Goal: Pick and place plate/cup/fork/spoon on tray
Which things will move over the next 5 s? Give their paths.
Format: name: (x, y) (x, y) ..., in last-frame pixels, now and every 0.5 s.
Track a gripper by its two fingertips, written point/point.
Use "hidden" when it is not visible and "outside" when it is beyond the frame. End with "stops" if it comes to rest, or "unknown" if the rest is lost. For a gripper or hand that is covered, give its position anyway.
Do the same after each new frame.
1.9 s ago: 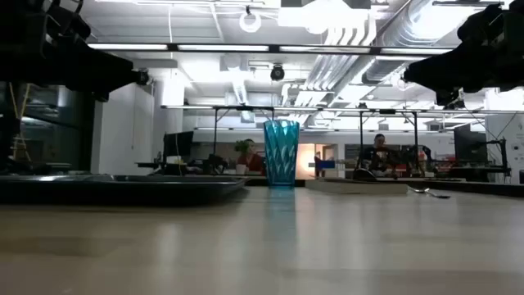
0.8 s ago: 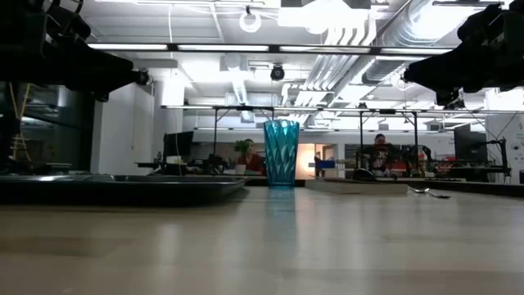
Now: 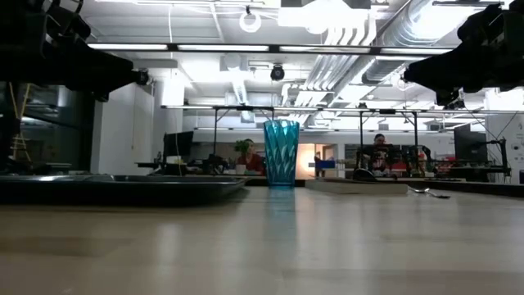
black rectangular tray: (111, 190) (111, 190) (111, 190) (111, 190) (111, 190) (111, 190) (111, 190) (111, 190) (111, 190) (128, 191) (173, 193)
left gripper: (148, 77)/(146, 79) (148, 77)/(146, 79) (148, 77)/(146, 79) (148, 77)/(146, 79) (144, 59)/(145, 68) (140, 42)/(145, 57) (169, 75)/(169, 83) (186, 139)/(169, 142) (147, 170)/(133, 171) (122, 171)/(117, 171) (177, 160)/(164, 159)

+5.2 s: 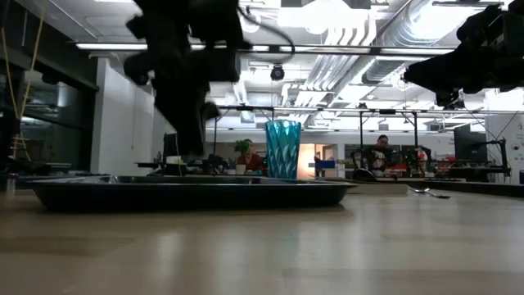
black rectangular tray: (191, 193) (191, 193) (187, 194) (181, 195) (175, 195) (201, 195) (234, 196) (250, 196) (250, 196) (247, 196) (235, 199)
left gripper: (199, 155)/(183, 154) (161, 155)/(158, 155) (120, 177)/(117, 176) (118, 181)/(115, 180) (137, 179)/(133, 178) (228, 186)/(223, 185) (279, 169)/(273, 168) (271, 132)/(267, 132) (181, 167)/(176, 167) (151, 184)/(147, 182) (155, 168)/(151, 166)

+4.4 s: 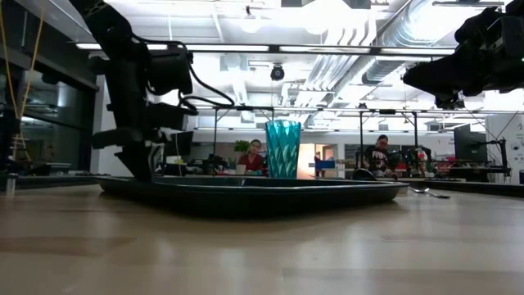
black rectangular tray: (250, 196) (237, 199) (225, 202) (223, 202) (223, 202) (223, 202) (223, 202) (223, 202) (204, 200) (174, 197) (171, 197)
left gripper: (151, 187)/(147, 185) (154, 171)/(151, 169) (158, 155)/(155, 153) (212, 114)/(209, 115) (214, 70)/(211, 73) (215, 61)/(213, 64) (217, 56)/(215, 60) (217, 56)/(215, 60) (208, 84)/(205, 85) (182, 124)/(179, 126) (174, 133)/(172, 135)
right gripper: (403, 77)/(404, 80) (403, 77)/(404, 80) (403, 77)/(404, 80) (404, 71)/(404, 76) (408, 43)/(404, 55) (395, 8)/(399, 11) (350, 11)/(341, 29) (435, 175)/(437, 172) (400, 195)/(401, 193) (357, 178)/(359, 176) (362, 179)/(364, 178)

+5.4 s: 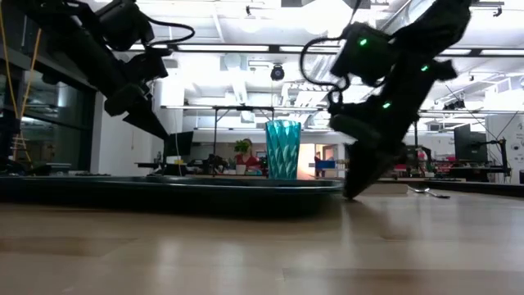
black rectangular tray: (161, 196) (146, 192) stops
translucent blue cup: (283, 153) (283, 153) (283, 153) (283, 153) (283, 153) (283, 153) (287, 153) (285, 134) (264, 125) (262, 138) (262, 146)
left gripper: (170, 138)/(167, 140) (160, 144)/(156, 147) (166, 97)/(164, 100) (173, 51)/(171, 54) (157, 9)/(156, 13) (153, 7)/(151, 11) stops
right gripper: (347, 198)/(349, 197) (302, 169)/(305, 168) (293, 141)/(291, 139) (284, 113)/(277, 109) (275, 116)/(268, 113) (280, 131)/(278, 129) (283, 139)/(284, 136) (280, 121)/(280, 119) (260, 105)/(262, 102) (257, 118)/(258, 116) (256, 124)/(256, 121)

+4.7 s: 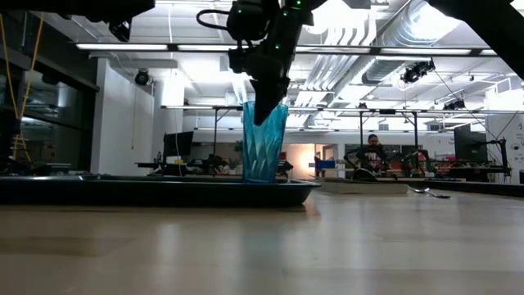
right gripper: (257, 126)/(259, 124) (256, 122)/(254, 119) (255, 118)/(248, 114) (265, 93)/(259, 90) (303, 65)/(301, 63) (366, 72)/(362, 70) (410, 84)/(404, 81) (409, 86)/(404, 84) (423, 103)/(420, 100) (462, 140)/(460, 134) (501, 178)/(500, 168)

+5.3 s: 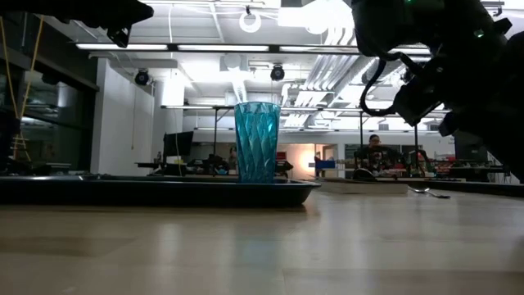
grey round plate: hidden hidden hidden hidden hidden (516, 200) (467, 66) (198, 61) (188, 94) (178, 128) (168, 161)
right gripper: (522, 201)/(522, 188) (522, 203)/(522, 192) (522, 203)/(522, 193) (522, 197)/(522, 188) (522, 192)/(522, 184) (522, 187)/(522, 180) outside (288, 107)/(286, 99) (276, 125)/(274, 116) (264, 143)/(262, 134) (252, 161)/(251, 151)

